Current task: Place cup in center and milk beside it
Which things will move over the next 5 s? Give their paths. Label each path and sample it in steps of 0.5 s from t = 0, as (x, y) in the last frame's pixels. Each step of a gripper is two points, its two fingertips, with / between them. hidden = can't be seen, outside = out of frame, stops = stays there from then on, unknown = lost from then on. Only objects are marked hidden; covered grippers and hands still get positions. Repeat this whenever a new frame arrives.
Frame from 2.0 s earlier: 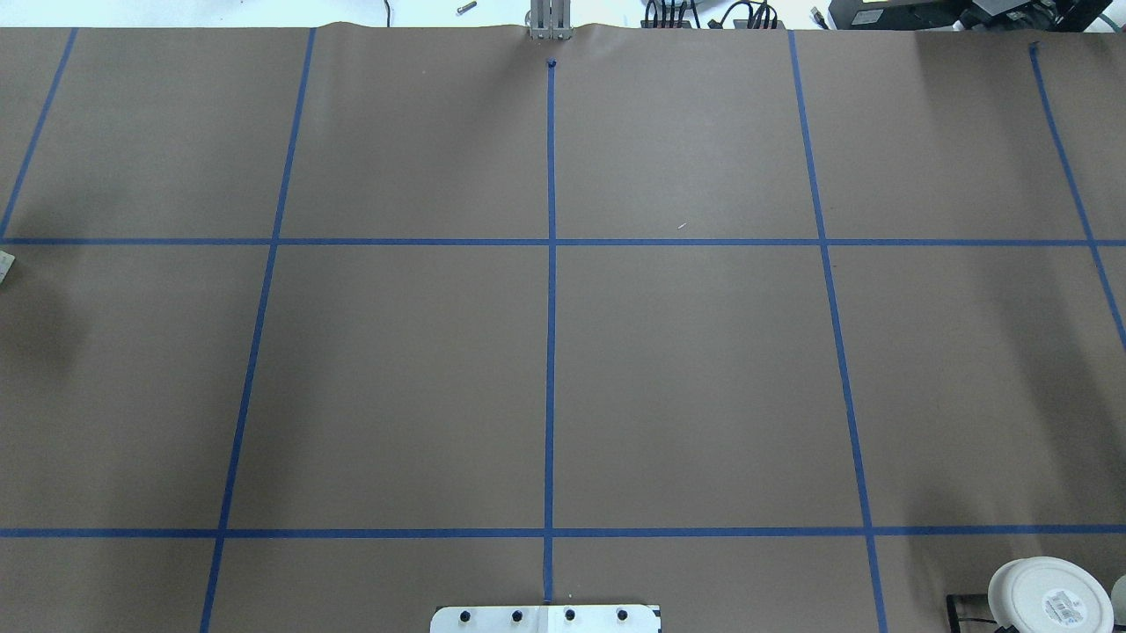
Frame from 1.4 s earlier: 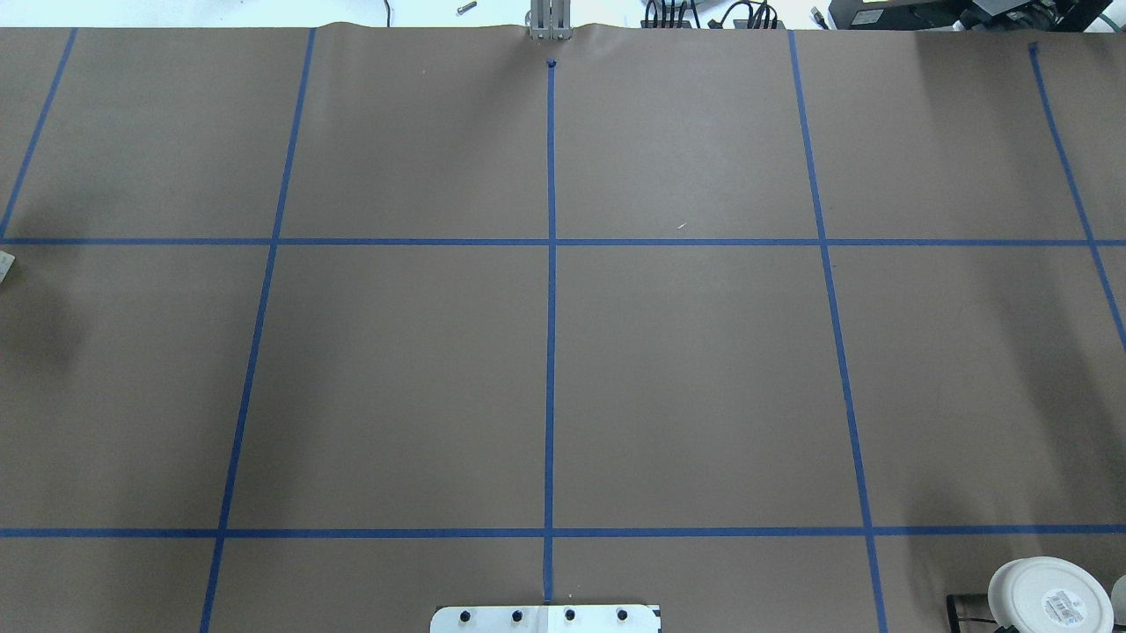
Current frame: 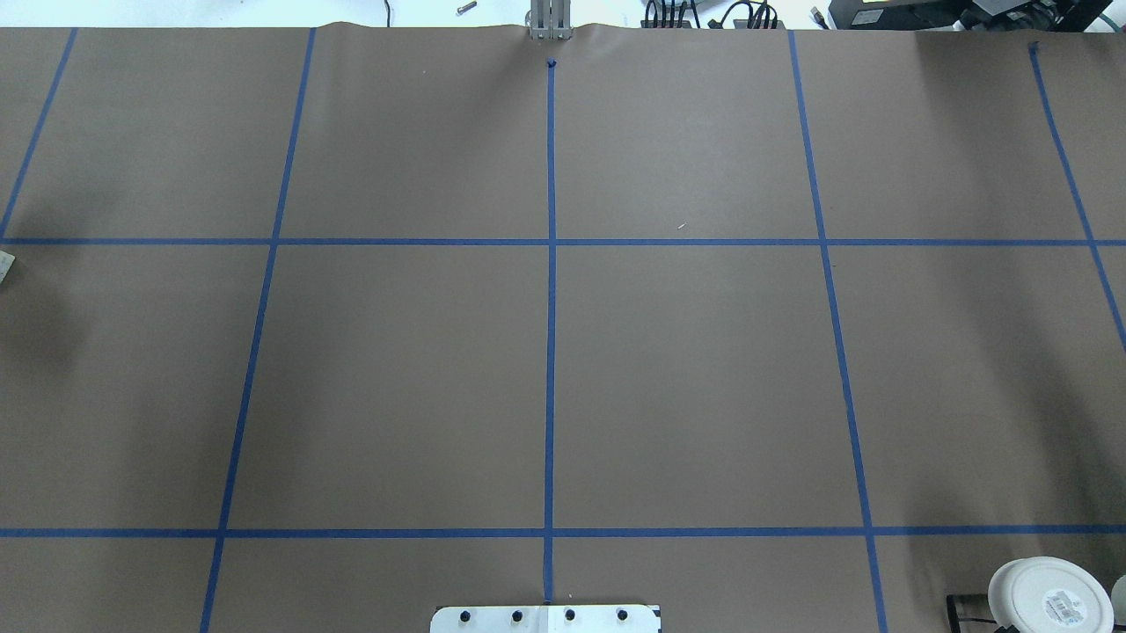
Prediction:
white mug: hidden hidden hidden hidden hidden hidden (1087, 215) (963, 202) (764, 225) (597, 307) (554, 337)
right gripper: outside outside outside outside outside outside (1077, 225)/(1080, 215) (946, 209)/(951, 199) (744, 232)/(749, 221) (585, 319)/(589, 309) (542, 353)/(545, 342)

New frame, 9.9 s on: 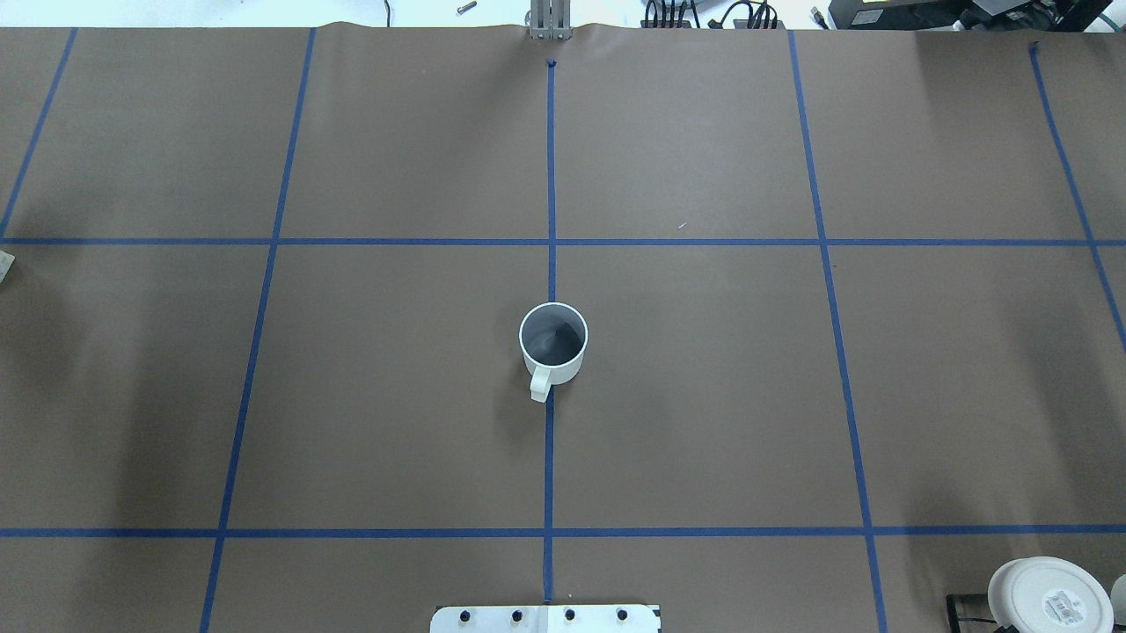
blue and white milk carton: (2, 264) (2, 264) (2, 264) (3, 263) (7, 250) (58, 224) (193, 248) (316, 277) (403, 315) (450, 329) (475, 336)
left gripper: outside outside outside outside outside outside outside (276, 233)/(279, 217) (383, 272)/(382, 255) (435, 293)/(433, 276) (460, 305)/(455, 274)

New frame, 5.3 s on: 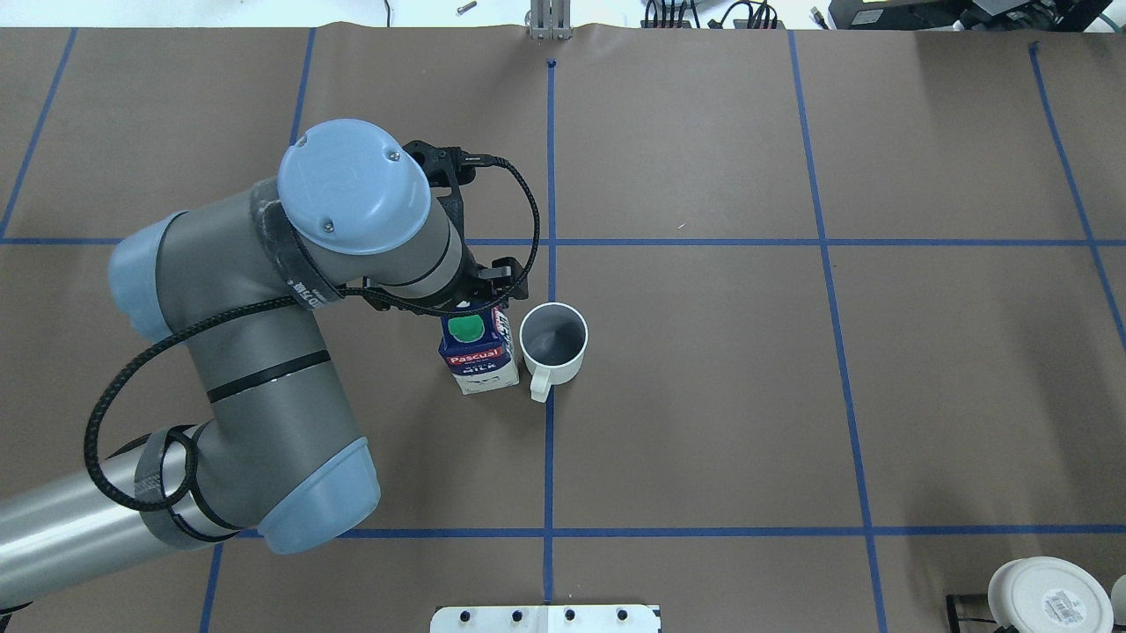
left gripper: (456, 306)/(450, 257) (390, 268)/(390, 219) outside outside outside outside outside outside outside outside outside

